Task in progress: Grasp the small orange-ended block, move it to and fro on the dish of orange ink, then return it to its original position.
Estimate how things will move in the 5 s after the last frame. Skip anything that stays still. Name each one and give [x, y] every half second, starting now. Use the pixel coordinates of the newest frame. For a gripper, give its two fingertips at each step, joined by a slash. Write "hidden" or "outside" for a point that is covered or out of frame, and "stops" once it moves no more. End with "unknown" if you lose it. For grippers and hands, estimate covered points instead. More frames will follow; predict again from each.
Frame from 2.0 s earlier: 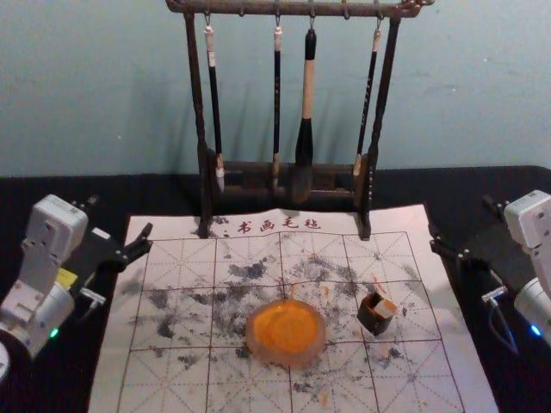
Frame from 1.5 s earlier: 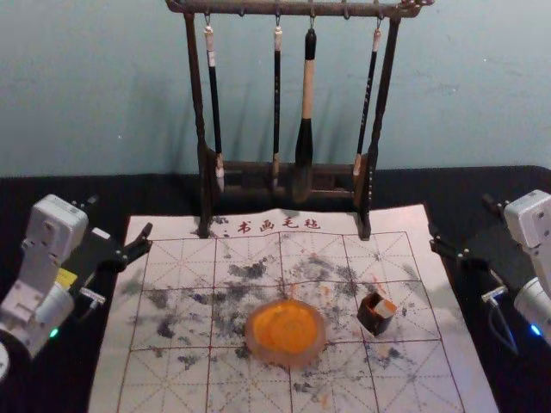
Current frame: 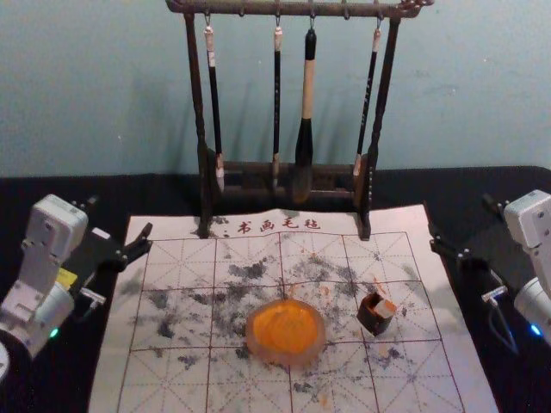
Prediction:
robot's right gripper: [434, 224]/[484, 197] [434, 223]/[484, 191] [421, 285]/[463, 239] [401, 337]/[434, 286] [388, 333]/[419, 287] [381, 332]/[411, 286] [379, 330]/[409, 285] [378, 328]/[408, 283] [378, 327]/[408, 283] [380, 323]/[405, 286] [387, 313]/[399, 296]

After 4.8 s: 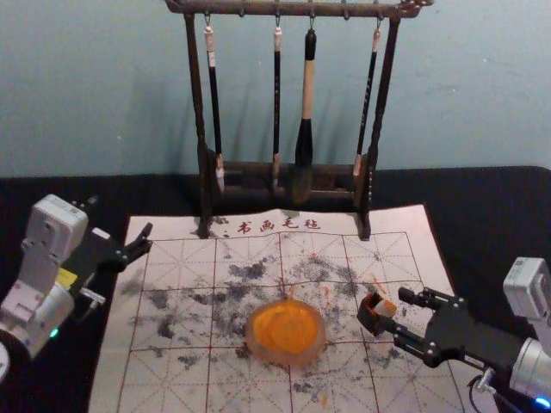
small orange-ended block: [381, 312] [380, 312] [379, 312] [380, 307] [382, 300] [385, 294] [389, 281] [374, 274] [341, 284] [319, 298] [306, 309]
robot's right gripper: [384, 316]/[400, 292] [394, 308]/[397, 303] [395, 307]/[397, 304] [395, 303]/[398, 299] [399, 292]/[401, 289] [402, 287]/[405, 284] [412, 276]/[414, 273] [396, 260]/[398, 256] [355, 270]/[357, 266] [322, 297]/[324, 293] [305, 312]/[306, 307]

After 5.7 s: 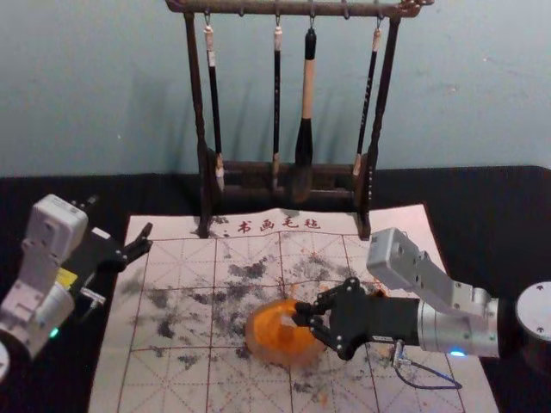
small orange-ended block: [288, 325] [289, 312] [300, 305] [306, 320] [297, 328] [291, 321] [291, 315] [290, 322] [289, 329] [285, 324] [289, 310]
robot's right gripper: [295, 313]/[297, 309] [296, 301]/[297, 296] [308, 291]/[309, 287] [317, 308]/[318, 304] [305, 315]/[306, 311] [296, 310]/[297, 305] [303, 296]/[304, 292] [311, 305]/[313, 300] [303, 321]/[304, 316] [292, 312]/[293, 307] [298, 293]/[299, 289]

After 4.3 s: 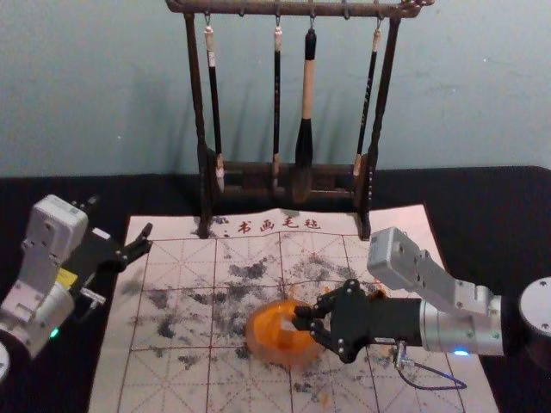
small orange-ended block: [287, 330] [283, 315] [297, 304] [298, 320] [297, 327] [292, 320] [298, 312] [306, 311] [320, 300] [358, 281] [389, 280]
robot's right gripper: [295, 317]/[296, 312] [294, 300]/[295, 296] [306, 291]/[308, 287] [313, 309]/[314, 304] [302, 316]/[303, 312] [298, 308]/[300, 303] [308, 296]/[309, 292] [316, 300]/[318, 295] [327, 289]/[328, 285] [376, 263]/[378, 259] [411, 267]/[413, 263]

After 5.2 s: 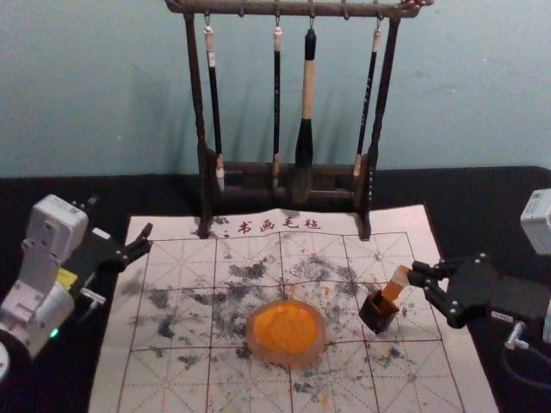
small orange-ended block: [396, 283] [393, 297] [389, 301] [385, 305] [380, 308] stops
robot's right gripper: [412, 272]/[414, 268] [408, 285]/[411, 281] [403, 287]/[405, 283] [397, 291]/[399, 287] [392, 298]/[394, 294] [392, 298]/[394, 294] [392, 298]/[394, 294] [385, 304]/[395, 288] [378, 315]/[401, 277] [376, 309]/[405, 265] [407, 235]/[455, 205]

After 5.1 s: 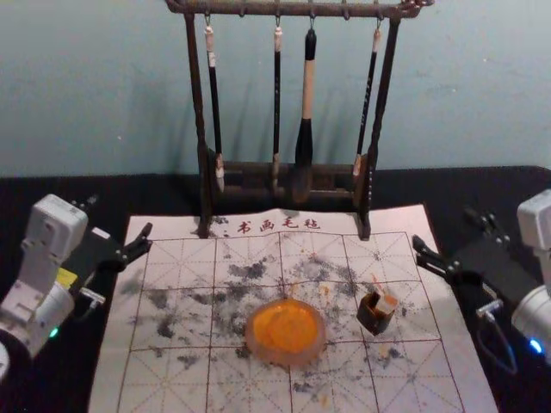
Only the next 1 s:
robot's right gripper: [420, 240]/[470, 215] [437, 267]/[488, 245] [437, 265]/[487, 244]

